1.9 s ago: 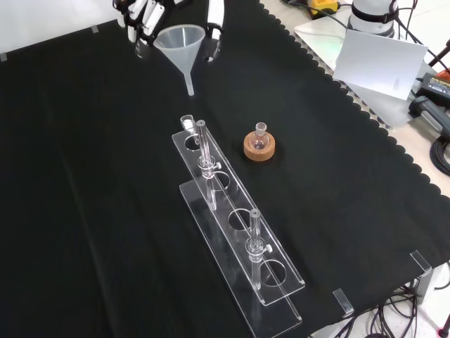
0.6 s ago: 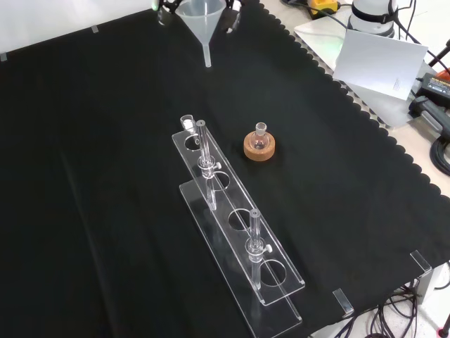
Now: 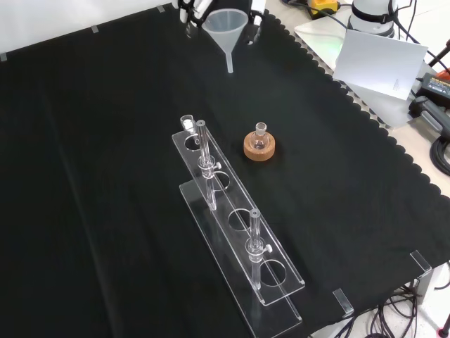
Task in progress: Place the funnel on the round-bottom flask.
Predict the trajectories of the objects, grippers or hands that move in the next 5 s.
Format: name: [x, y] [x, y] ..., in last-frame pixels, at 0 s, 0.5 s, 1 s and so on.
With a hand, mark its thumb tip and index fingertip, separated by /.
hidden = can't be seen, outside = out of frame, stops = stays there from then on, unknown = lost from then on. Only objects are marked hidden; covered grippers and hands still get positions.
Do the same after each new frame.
translucent plastic funnel: [226, 31] [242, 49] [246, 62] [250, 75] [253, 87] [250, 91] [249, 93] [249, 94] [250, 95] [248, 91] [247, 87]
white five-fingered robot hand: [250, 43]/[191, 35] [266, 61]/[210, 55] [269, 73]/[214, 68] [272, 86]/[219, 81] [274, 97]/[222, 92] [271, 101]/[219, 97] [270, 103]/[218, 99] [271, 105]/[218, 101] [272, 106]/[219, 103] [270, 102]/[218, 99] [267, 99]/[216, 95]

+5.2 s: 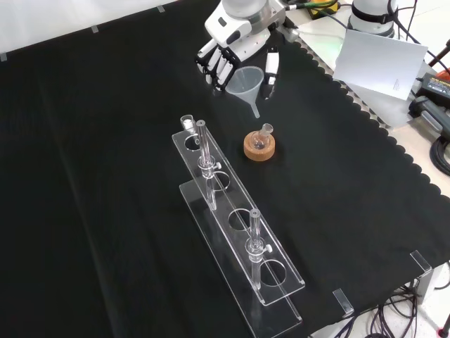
translucent plastic funnel: [246, 85] [252, 85] [258, 90] [263, 95] [260, 96] [257, 99] [253, 98] [249, 99] [248, 103] [251, 107] [251, 108]
white five-fingered robot hand: [266, 97]/[216, 94] [272, 97]/[221, 94] [279, 102]/[227, 100] [283, 106]/[232, 105] [281, 108]/[229, 106] [278, 110]/[227, 109] [273, 109]/[224, 108] [269, 111]/[219, 109] [269, 115]/[219, 112] [271, 120]/[222, 116] [270, 121]/[222, 117]

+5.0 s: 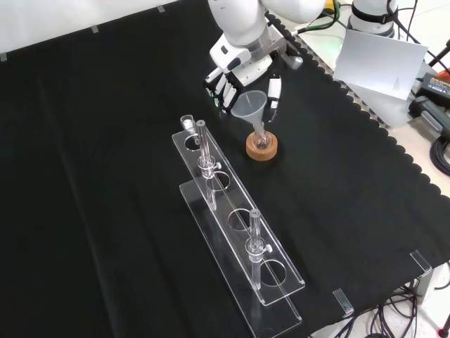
translucent plastic funnel: [251, 108] [253, 109] [255, 111] [256, 112] [259, 111] [264, 112] [266, 113] stops
small round-bottom glass flask: [261, 137] [262, 137] [264, 138] [264, 138] [268, 139] [271, 139] stops
cork ring stand: [262, 146] [263, 146] [264, 146] [266, 147] [269, 147] [272, 148] stops
white five-fingered robot hand: [270, 121]/[222, 117] [271, 123]/[224, 118] [274, 124]/[226, 118] [275, 126]/[227, 120] [278, 125]/[231, 120] [282, 126]/[235, 121] [284, 127]/[237, 121] [285, 127]/[238, 121] [287, 124]/[238, 119] [292, 124]/[237, 118] [296, 125]/[235, 118]

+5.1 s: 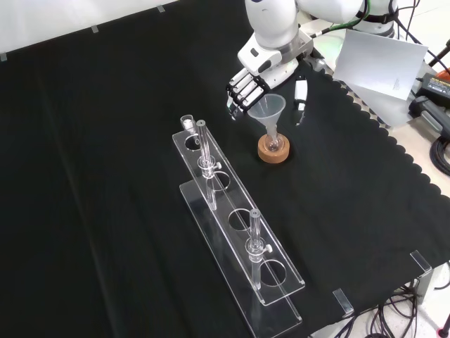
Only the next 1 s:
white five-fingered robot hand: [297, 125]/[235, 118] [302, 118]/[233, 112] [303, 108]/[231, 101]

